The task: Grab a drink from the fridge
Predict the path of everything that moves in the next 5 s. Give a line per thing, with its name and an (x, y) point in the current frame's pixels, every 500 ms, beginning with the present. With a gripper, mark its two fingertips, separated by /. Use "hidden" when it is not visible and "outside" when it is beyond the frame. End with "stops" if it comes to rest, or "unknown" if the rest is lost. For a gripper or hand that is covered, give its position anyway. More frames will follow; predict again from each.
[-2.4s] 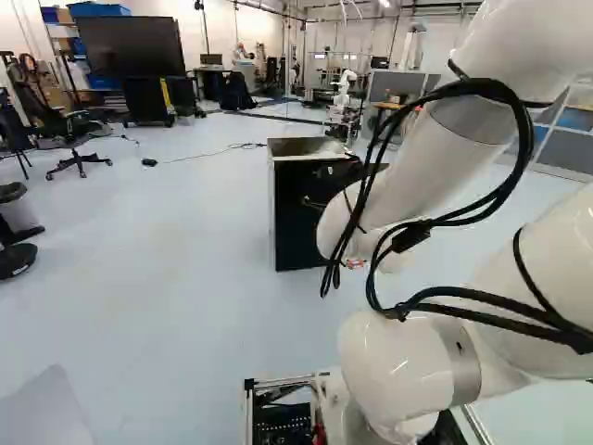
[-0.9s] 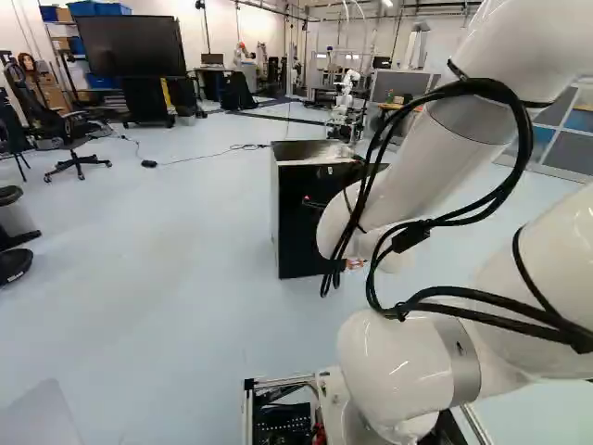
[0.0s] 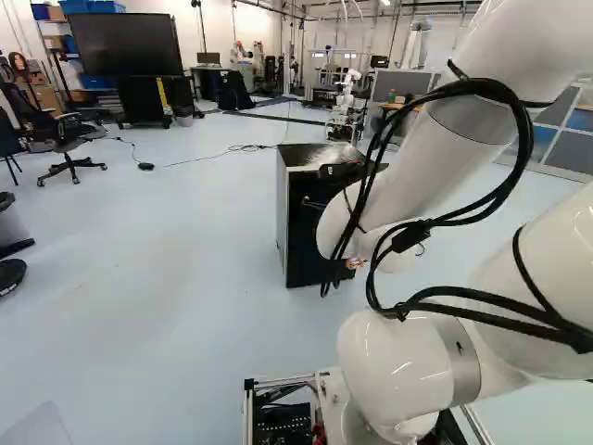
black mini fridge door: (331, 228) (338, 231) (345, 234) (352, 236) (355, 237) stops
gripper: (307, 200)/(359, 198) (307, 200)/(359, 198) (307, 200)/(359, 198) (307, 200)/(359, 198) (307, 200)/(359, 198) (307, 200)/(359, 198) (303, 200)/(357, 198) (299, 196)/(352, 198) (297, 189)/(345, 195) (299, 184)/(342, 194) (301, 181)/(339, 193)

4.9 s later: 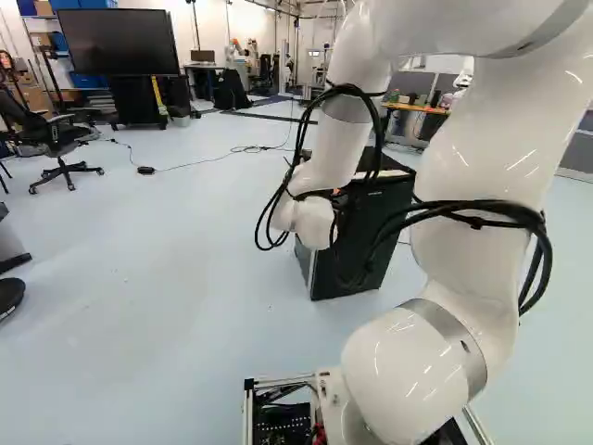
gripper: (301, 181)/(339, 193) (302, 181)/(337, 194) (302, 181)/(334, 194) (303, 183)/(334, 197) (307, 183)/(337, 196) (311, 181)/(342, 194) (315, 179)/(345, 192) (318, 181)/(348, 195) (322, 183)/(351, 197) (325, 183)/(354, 197) (327, 186)/(356, 199)

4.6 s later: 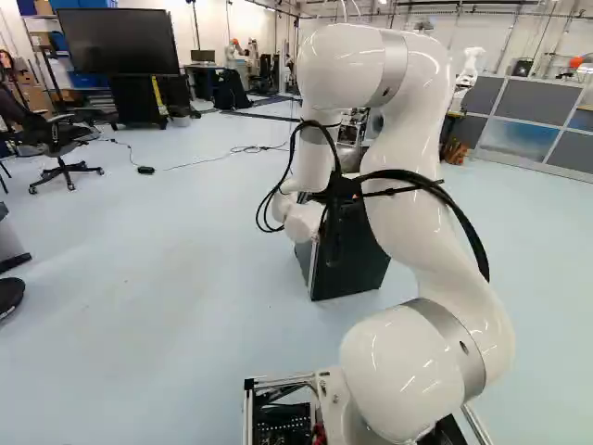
black mini fridge door: (358, 238) (358, 238) (358, 238) (358, 238) (359, 240) (365, 246) (371, 252) (375, 256) (376, 257) (381, 257) (392, 259)
gripper: (325, 183)/(355, 197) (327, 186)/(357, 199) (331, 187)/(354, 197) (336, 188)/(351, 195) (342, 191)/(351, 196) (357, 206)/(365, 211) (371, 220)/(379, 226) (382, 231)/(390, 237) (388, 235)/(396, 242) (399, 239)/(407, 245) (417, 240)/(425, 246)

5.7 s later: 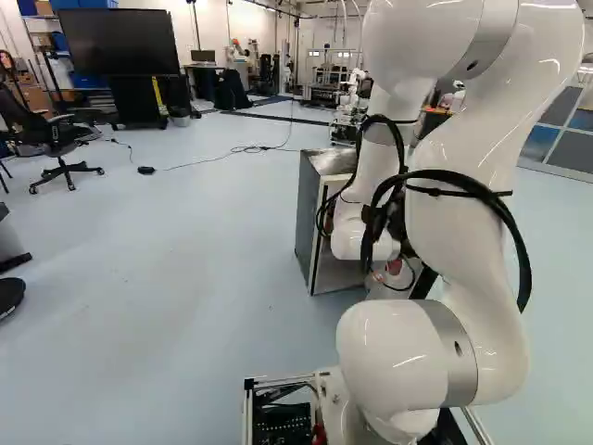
black mini fridge door: (409, 261) (420, 261) (428, 261) (434, 259) (441, 258) stops
gripper: (443, 241)/(450, 247) (464, 238)/(472, 243) (482, 237)/(489, 247) (498, 237)/(503, 254) (514, 237)/(517, 262) (515, 236)/(520, 261) (512, 234)/(521, 258) (494, 231)/(508, 255) (466, 227)/(486, 253) (430, 221)/(464, 244) (396, 213)/(442, 229)

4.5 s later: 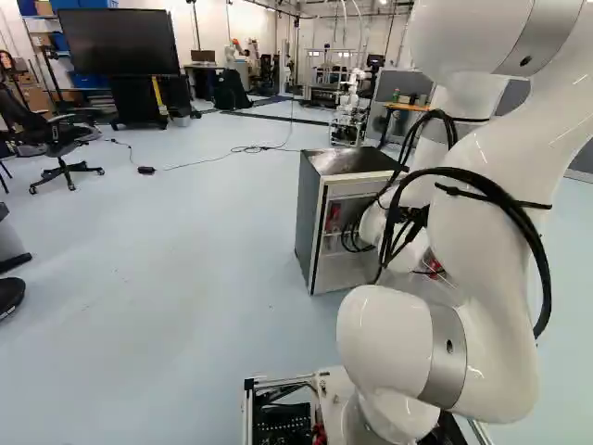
gripper: (430, 221)/(464, 244) (396, 213)/(442, 229) (363, 211)/(417, 216) (353, 217)/(405, 217) (350, 220)/(399, 219) (346, 223)/(392, 222) (342, 225)/(386, 224) (340, 226)/(382, 225) (340, 225)/(380, 224) (340, 221)/(379, 220) (339, 219)/(377, 218)

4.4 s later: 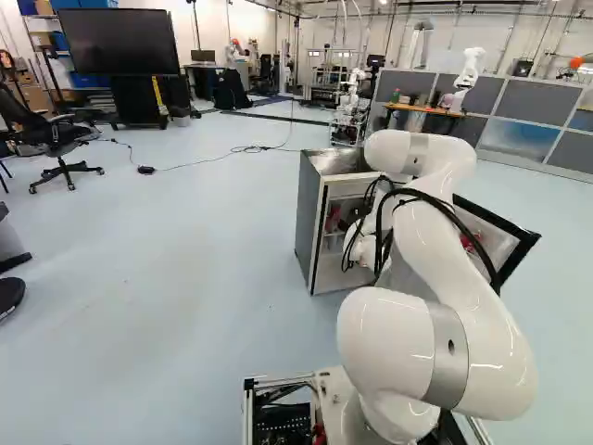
gripper: (340, 222)/(379, 221) (339, 220)/(377, 219) (338, 218)/(375, 217) (338, 216)/(373, 215) (337, 215)/(371, 214) (337, 217)/(370, 216) (336, 218)/(368, 217) (336, 220)/(366, 219) (335, 221)/(365, 220) stops

